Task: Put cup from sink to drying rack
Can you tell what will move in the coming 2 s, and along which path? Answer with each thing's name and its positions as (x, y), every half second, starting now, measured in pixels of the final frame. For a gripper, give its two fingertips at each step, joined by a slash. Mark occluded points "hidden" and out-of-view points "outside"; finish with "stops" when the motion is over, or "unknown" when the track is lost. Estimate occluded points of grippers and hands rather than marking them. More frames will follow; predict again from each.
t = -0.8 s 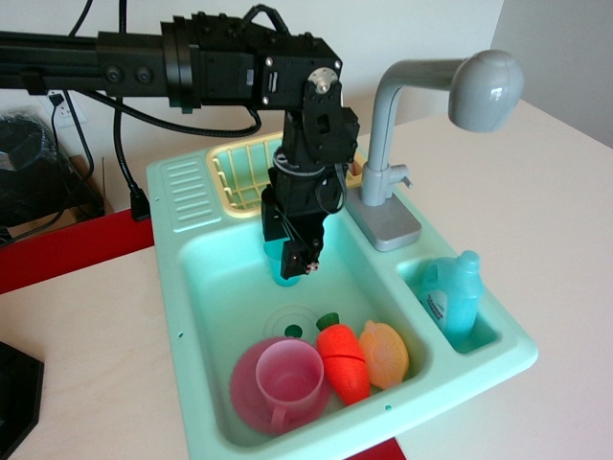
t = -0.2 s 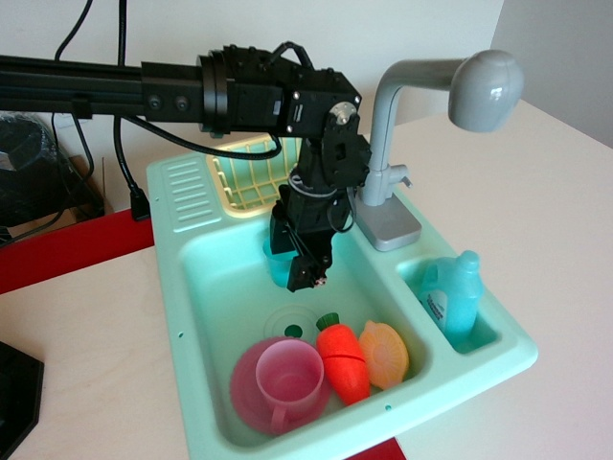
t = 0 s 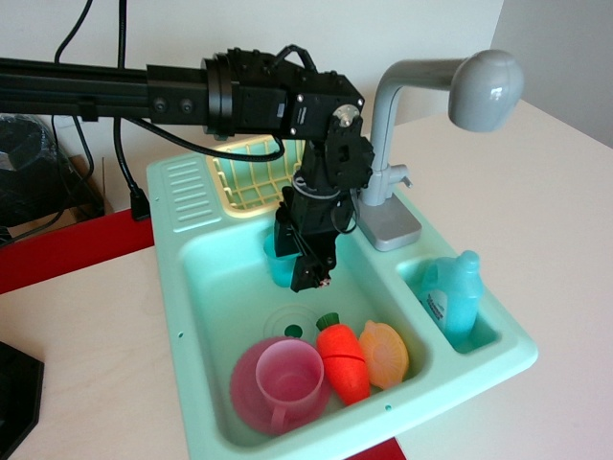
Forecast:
teal plastic cup: (283, 260) (279, 268) (275, 244) (277, 162) (273, 117)
black robot gripper: (296, 290)/(282, 255) (284, 292)/(277, 266) (279, 266)/(275, 253) (283, 181)/(279, 169) (281, 133)/(277, 122)

